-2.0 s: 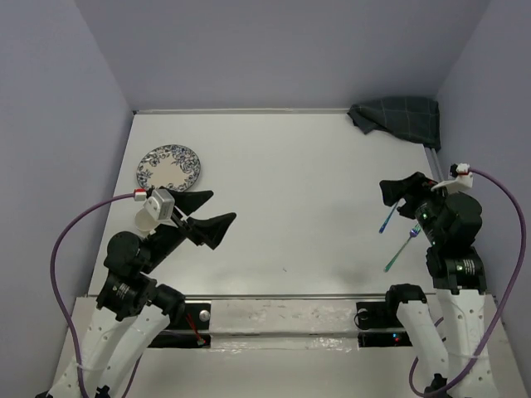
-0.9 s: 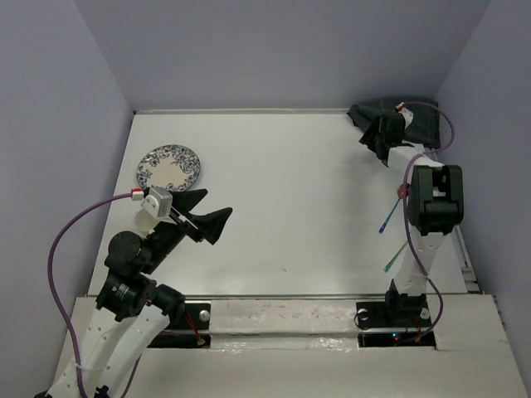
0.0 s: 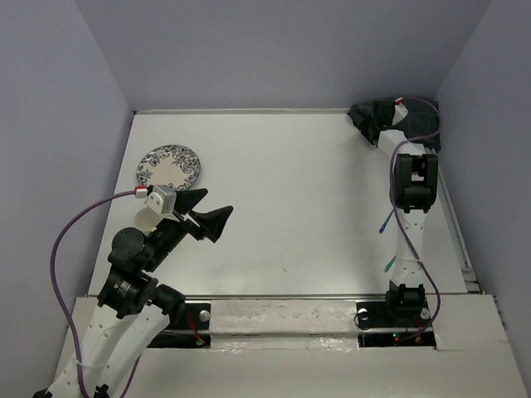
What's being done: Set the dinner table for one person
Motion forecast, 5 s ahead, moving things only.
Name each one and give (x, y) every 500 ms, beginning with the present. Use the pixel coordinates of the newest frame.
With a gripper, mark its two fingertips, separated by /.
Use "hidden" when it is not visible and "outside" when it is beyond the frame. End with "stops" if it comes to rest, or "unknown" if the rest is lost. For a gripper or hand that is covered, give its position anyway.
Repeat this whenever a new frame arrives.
dark plaid placemat: (400, 119) (400, 119) (385, 125) (297, 172) (312, 184) (316, 187) (316, 187) (311, 189) (293, 190) stops
robot's left gripper: (207, 189)/(232, 205) (208, 190)/(232, 205) (204, 188)/(229, 202) (203, 191)/(226, 197) (223, 219)/(240, 215) (246, 188)/(262, 185) (260, 172)/(274, 170) (257, 160)/(257, 160) (214, 168)/(240, 163) (202, 212)/(225, 204) (202, 209)/(214, 203)
robot's right gripper: (364, 128)/(370, 135) (369, 130)/(369, 130) (335, 131)/(335, 131) (302, 206)/(302, 206) (336, 228)/(336, 228) (345, 234)/(345, 234) (345, 234)/(345, 234) (345, 235)/(345, 235) (343, 237)/(344, 237) (340, 234)/(349, 237) (336, 238)/(344, 240)

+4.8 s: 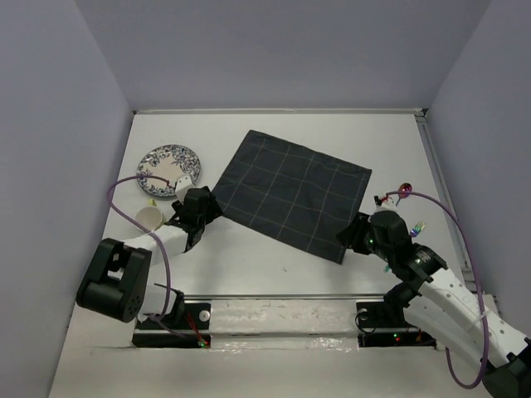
dark plaid placemat: (293, 193) (293, 193) (292, 195) (281, 193) (270, 189) (269, 188) (269, 189) (287, 183) (287, 197) (283, 180) (279, 161)
robot's left gripper: (197, 213)/(215, 205) (208, 205)/(211, 204) (221, 193)/(221, 193) (213, 207)/(213, 207) (212, 205)/(212, 205) (213, 204)/(213, 204) (214, 206)/(214, 206) (194, 165)/(194, 165) (189, 141)/(189, 141) (193, 121)/(193, 121) (208, 187)/(208, 187)
robot's right gripper: (338, 235)/(346, 237) (335, 237)/(343, 239) (339, 236)/(352, 240) (341, 219)/(342, 220) (323, 189)/(340, 196) (341, 227)/(350, 232) (343, 226)/(343, 226) (384, 167)/(384, 167) (395, 133)/(395, 133) (381, 97)/(381, 97) (363, 180)/(363, 180)

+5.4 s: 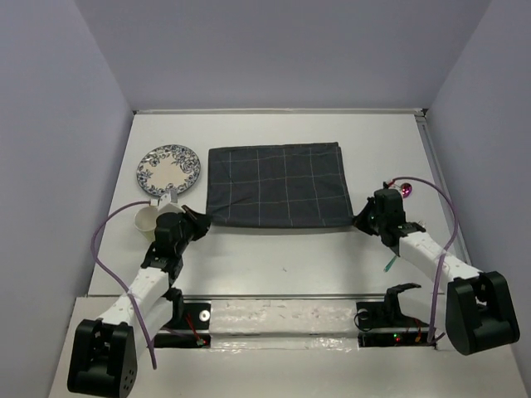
dark plaid placemat: (278, 187) (279, 191) (279, 195) (280, 197) stops
blue floral plate: (168, 171) (168, 171) (168, 171) (168, 171) (168, 171) (168, 171) (168, 171) (168, 171) (168, 169) (168, 168) (182, 167)
robot's left gripper: (209, 216)/(209, 216) (204, 217)/(208, 215) (194, 202)/(213, 194) (165, 161)/(195, 165) (154, 172)/(185, 171) (155, 172)/(186, 172) (154, 174)/(185, 173) (151, 174)/(182, 173) (149, 175)/(180, 174) stops
robot's right gripper: (354, 220)/(354, 220) (352, 231)/(352, 231) (344, 210)/(356, 217) (276, 186)/(282, 187) (216, 167)/(222, 169) (195, 171)/(204, 174) (191, 174)/(198, 178) (190, 175)/(194, 178) (193, 179)/(193, 179) (195, 180)/(195, 180) (195, 169)/(195, 169)

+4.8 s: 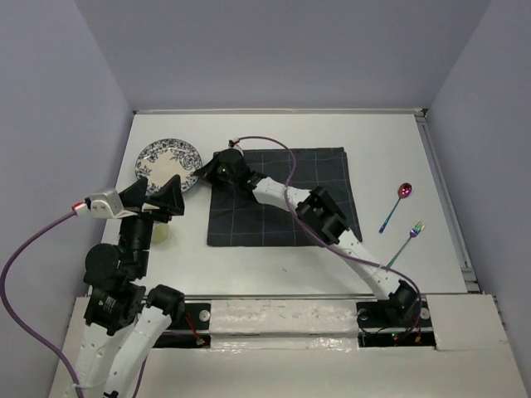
blue floral plate: (168, 167) (212, 171) (262, 176) (281, 182) (280, 194) (279, 199) stops
robot's left gripper: (146, 176)/(177, 174) (146, 177)/(177, 175) (149, 178)/(180, 176) (151, 177)/(182, 177) (152, 177)/(183, 177) (152, 177)/(183, 177) (153, 177)/(183, 177) (152, 177)/(183, 177) (145, 178)/(176, 175) (127, 185)/(157, 176) (126, 185)/(157, 177)
robot's right gripper: (194, 174)/(194, 174) (218, 164)/(218, 164) (292, 186)/(292, 186) (308, 192)/(308, 192) (305, 202)/(305, 202) (303, 206)/(303, 206) (299, 202)/(304, 207) (305, 192)/(317, 201) (255, 190)/(264, 188) (171, 202)/(187, 193) (153, 211)/(171, 207)

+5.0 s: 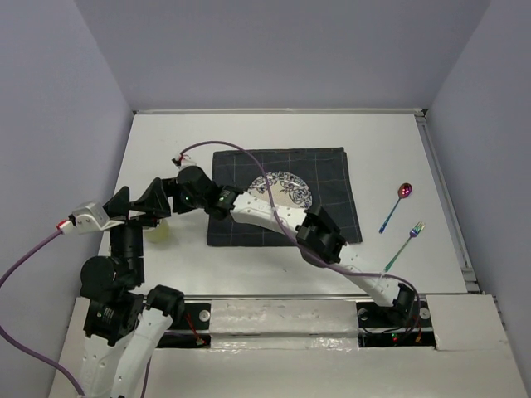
yellow-green mug: (152, 223) (157, 224) (173, 224) (234, 180) (314, 161) (337, 158) (336, 155) stops
robot's left gripper: (126, 185)/(157, 177) (127, 185)/(157, 178) (127, 185)/(157, 178) (129, 186)/(160, 180) (135, 185)/(165, 182) (135, 185)/(165, 182) (135, 185)/(165, 182) (134, 186)/(165, 182) (131, 190)/(161, 190) (131, 192)/(160, 194) (133, 193)/(161, 195)
robot's right gripper: (153, 209)/(171, 205) (159, 221)/(171, 219) (181, 224)/(183, 223) (249, 173)/(252, 173) (340, 153)/(343, 153) (348, 162)/(350, 162) (347, 158)/(349, 159) (343, 147)/(354, 149) (386, 205)/(388, 206) (395, 216)/(399, 220) (395, 207)/(399, 210)

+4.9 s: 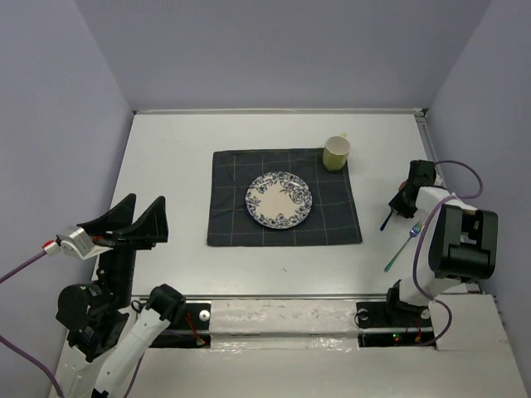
iridescent spoon: (397, 205) (398, 202) (374, 192) (328, 196) (325, 197) stops
iridescent fork: (406, 245) (406, 245) (406, 245) (406, 245) (406, 245) (406, 245) (406, 245) (406, 245) (406, 245) (402, 240) (389, 218)
robot's left gripper: (133, 193)/(161, 195) (133, 193)/(161, 196) (133, 193)/(161, 196) (139, 190)/(168, 191) (142, 188)/(171, 189) (142, 188)/(171, 189) (140, 189)/(169, 191) (134, 194)/(162, 199) stops
robot's right gripper: (395, 208)/(399, 212) (399, 204)/(399, 204) (375, 182)/(375, 182) (325, 202)/(325, 202) (321, 196)/(321, 196) (323, 195)/(323, 195) (330, 189)/(336, 190) (403, 229)/(407, 235) (410, 237)/(417, 247) (405, 236)/(405, 237) (402, 215)/(402, 215)

